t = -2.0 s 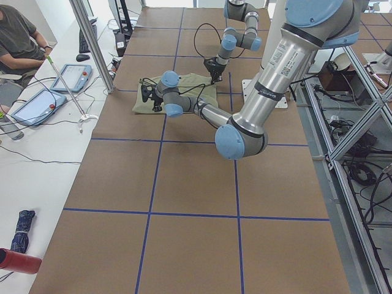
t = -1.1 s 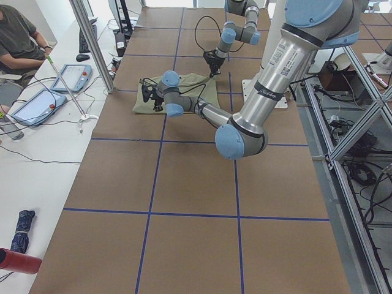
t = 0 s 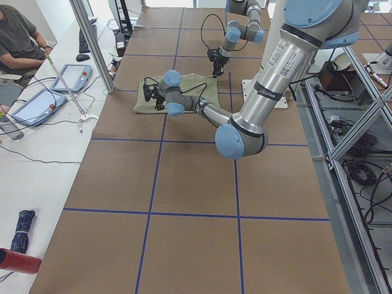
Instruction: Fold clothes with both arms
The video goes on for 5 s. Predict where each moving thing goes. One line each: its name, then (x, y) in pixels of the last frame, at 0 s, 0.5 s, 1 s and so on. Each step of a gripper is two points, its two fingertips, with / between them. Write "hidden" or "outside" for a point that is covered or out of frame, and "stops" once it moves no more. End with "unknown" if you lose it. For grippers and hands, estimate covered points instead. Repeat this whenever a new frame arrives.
robot's left gripper: (156, 108)/(155, 99) (156, 108)/(155, 99) (156, 108)/(155, 99) (156, 108)/(155, 99) (156, 108)/(155, 99) (156, 108)/(154, 99) (173, 106)/(171, 96) (206, 104)/(202, 95) (221, 110)/(217, 102) (222, 110)/(218, 103) (221, 111)/(218, 105)

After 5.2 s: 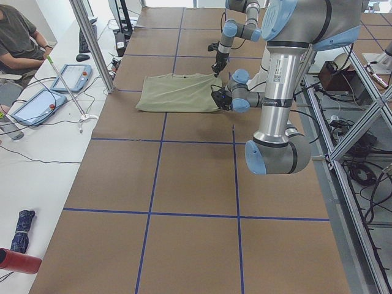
robot's left gripper: (220, 109)/(219, 107) (222, 96)/(222, 96) (233, 79)/(233, 78) (210, 76)/(210, 76) (193, 85)/(193, 84) (175, 92)/(175, 92) (155, 103)/(154, 97) (151, 103)/(150, 91) (157, 102)/(158, 90) (161, 104)/(163, 92) (162, 105)/(164, 92)
robot's right gripper: (216, 77)/(216, 76) (219, 73)/(219, 73) (224, 62)/(225, 61) (204, 57)/(205, 57) (189, 64)/(189, 64) (179, 70)/(180, 70) (165, 72)/(169, 70) (161, 61)/(167, 57) (169, 54)/(174, 50) (181, 66)/(182, 65) (180, 77)/(180, 77)

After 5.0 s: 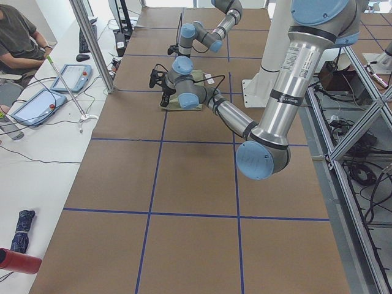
robot's left gripper: (162, 105)/(164, 92) (161, 104)/(164, 92) (162, 106)/(165, 93) (160, 114)/(164, 101) (151, 133)/(158, 121) (136, 156)/(148, 143) (136, 179)/(150, 161) (151, 195)/(161, 175) (163, 193)/(172, 172) (162, 190)/(172, 170) (161, 188)/(172, 168)
robot's right gripper: (180, 77)/(180, 77) (174, 80)/(174, 80) (159, 73)/(159, 73) (157, 61)/(157, 61) (166, 37)/(166, 37) (177, 14)/(177, 14) (185, 1)/outside (191, 2)/outside stops

